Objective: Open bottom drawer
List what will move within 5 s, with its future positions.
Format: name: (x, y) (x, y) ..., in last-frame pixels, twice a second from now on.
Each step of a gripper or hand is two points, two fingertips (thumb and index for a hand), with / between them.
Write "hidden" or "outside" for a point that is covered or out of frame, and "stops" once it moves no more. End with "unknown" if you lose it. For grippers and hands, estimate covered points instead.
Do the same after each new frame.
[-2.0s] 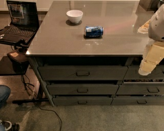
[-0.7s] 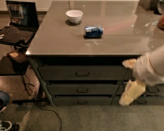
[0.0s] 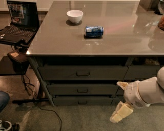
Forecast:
robot gripper: (117, 83)/(112, 121) (116, 87)/(111, 124) (111, 99)/(106, 130) (112, 100)/(106, 130) (115, 98)/(109, 130) (117, 95)/(110, 124) (116, 96)/(109, 124) (116, 96)/(108, 121) (115, 98)/(107, 121) (113, 101)/(105, 124) (110, 104)/(104, 126)

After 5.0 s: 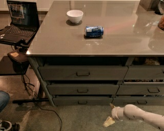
robot gripper: (110, 104)/(104, 126) (107, 103)/(102, 125) (100, 100)/(97, 123) (100, 98)/(97, 121) (100, 96)/(97, 117) (101, 95)/(98, 114) (101, 95)/(97, 114) (101, 95)/(97, 114) (100, 95)/(96, 112) (99, 95)/(94, 109) (97, 95)/(93, 106)

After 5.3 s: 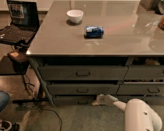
robot gripper: (96, 96)/(92, 104) (96, 96)/(92, 103) (98, 96)/(95, 102) (100, 96)/(99, 101) (101, 96)/(99, 101) (101, 96)/(99, 101) (101, 96)/(99, 101) (101, 96)/(100, 101) (101, 96)/(100, 101) (102, 99)/(101, 102) (102, 101)/(101, 103)

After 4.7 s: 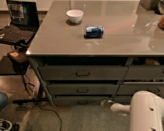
robot gripper: (102, 102)/(101, 104) (102, 101)/(101, 103) (102, 100)/(101, 103) (103, 99)/(101, 105) (106, 95)/(101, 113) (105, 95)/(100, 113) (102, 95)/(97, 113) (101, 95)/(96, 110) (100, 95)/(95, 110) (99, 95)/(94, 110) (98, 95)/(93, 110)

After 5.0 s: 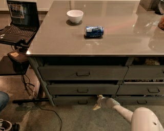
robot gripper: (98, 95)/(93, 110) (98, 95)/(93, 109) (97, 95)/(93, 109) (97, 95)/(93, 109) (97, 95)/(92, 106) (96, 95)/(92, 103) (96, 96)/(92, 103) (96, 96)/(92, 103) (96, 96)/(92, 103) (95, 97)/(92, 105) (94, 99)/(92, 106)

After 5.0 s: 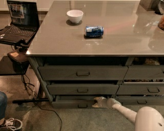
dark gray drawer with black handle: (82, 103) (82, 103) (82, 103) (82, 104) (82, 104) (82, 104) (82, 105) (82, 105) (82, 106) (82, 106) (82, 107)
robot gripper: (94, 99)/(92, 106) (94, 99)/(93, 106) (95, 100)/(93, 106) (95, 101)/(94, 107) (95, 101)/(94, 108) (95, 102)/(94, 108) (95, 103)/(94, 110) (95, 104)/(94, 110) (95, 106)/(95, 111) (96, 108)/(95, 113) (96, 109)/(95, 113)
human hand: outside outside outside outside outside outside (10, 90)/(21, 91) outside outside (2, 95)/(13, 96) outside

